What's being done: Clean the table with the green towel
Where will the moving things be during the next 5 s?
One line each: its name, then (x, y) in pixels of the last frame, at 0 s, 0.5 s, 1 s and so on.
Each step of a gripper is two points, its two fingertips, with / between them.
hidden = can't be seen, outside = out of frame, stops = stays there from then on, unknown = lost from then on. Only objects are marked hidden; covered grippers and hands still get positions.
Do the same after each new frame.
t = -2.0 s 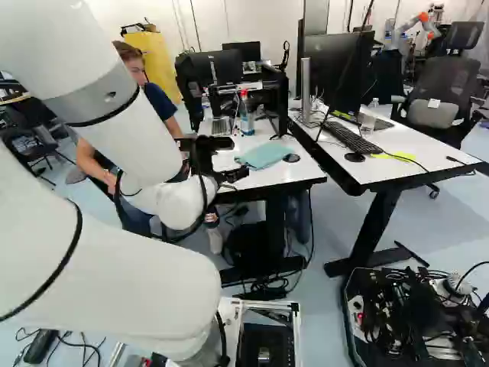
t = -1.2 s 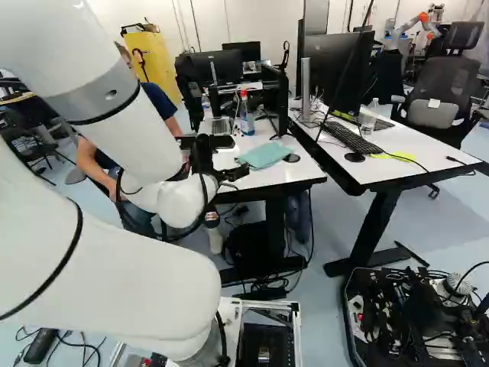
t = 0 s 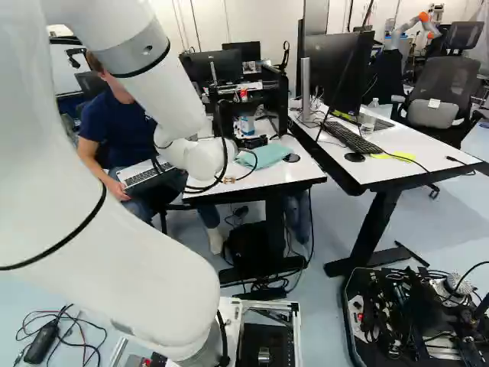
robot's right gripper: (232, 139)/(264, 140) (241, 135)/(272, 136) (248, 132)/(278, 133) (252, 133)/(281, 134) (253, 134)/(282, 135) (254, 140)/(282, 142) (254, 147)/(281, 149) (255, 151)/(281, 153) (261, 152)/(276, 154) (267, 152)/(270, 152) (267, 145)/(270, 146)

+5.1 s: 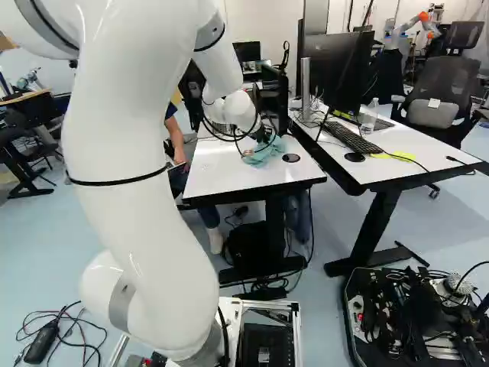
green towel: (263, 150) (257, 143) (247, 138) (238, 136) (232, 136) (229, 139) (226, 141) stops
robot's right gripper: (266, 144)/(269, 144) (258, 135)/(260, 135) (247, 128)/(250, 128) (238, 127)/(240, 126) (228, 126)/(231, 126) (223, 127)/(226, 127) (224, 133)/(227, 132) (225, 139)/(228, 139) (226, 142)/(228, 142) stops

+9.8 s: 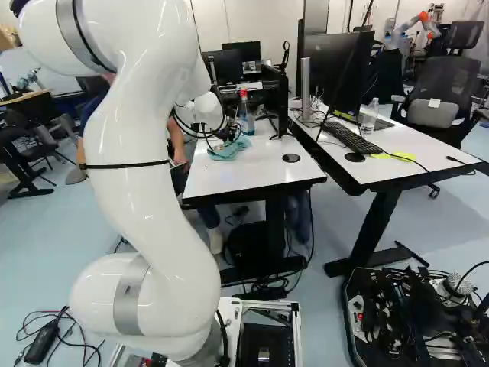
green towel: (230, 149) (229, 151) (228, 153) (228, 156) (228, 157) (228, 159) (222, 161) (215, 164) (213, 165) stops
robot's right gripper: (231, 142)/(234, 142) (230, 143)/(233, 143) (229, 146)/(231, 146) (230, 150)/(233, 150) (232, 154)/(235, 153) (232, 154)/(234, 154) (222, 155)/(224, 155) (210, 159)/(213, 159) stops

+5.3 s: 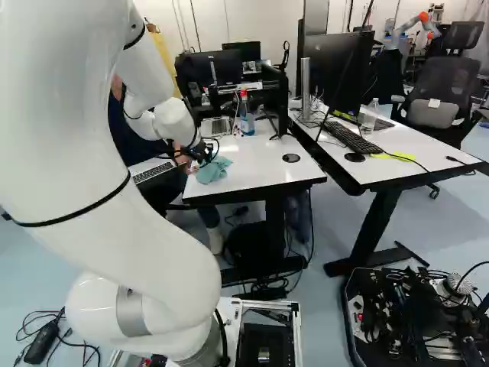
green towel: (212, 169) (212, 169) (212, 169) (212, 170) (209, 165) (205, 163) (202, 166) (205, 168) (212, 167) (216, 164) (212, 163)
robot's right gripper: (208, 164)/(211, 163) (209, 166)/(212, 166) (209, 167)/(212, 167) (209, 167)/(211, 167) (206, 163)/(209, 162) (203, 158)/(206, 157) (198, 162)/(201, 162) (202, 166)/(205, 166) (213, 165)/(216, 164) (220, 160)/(222, 160) (213, 156)/(216, 156)

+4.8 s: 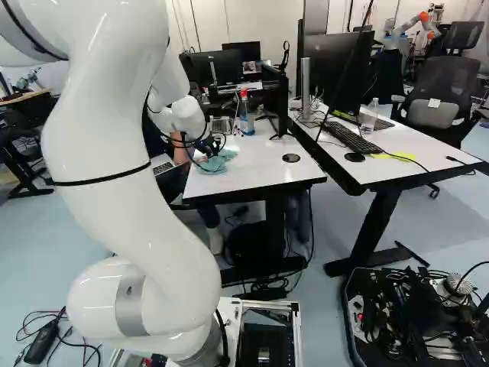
green towel: (215, 162) (207, 165) (200, 168) (207, 168) (212, 168) (213, 169) (212, 173) stops
robot's right gripper: (216, 157)/(219, 157) (207, 159)/(210, 158) (200, 164)/(203, 164) (206, 167)/(209, 166) (215, 160)/(218, 159) (214, 161)/(217, 161) (211, 165)/(214, 165) stops

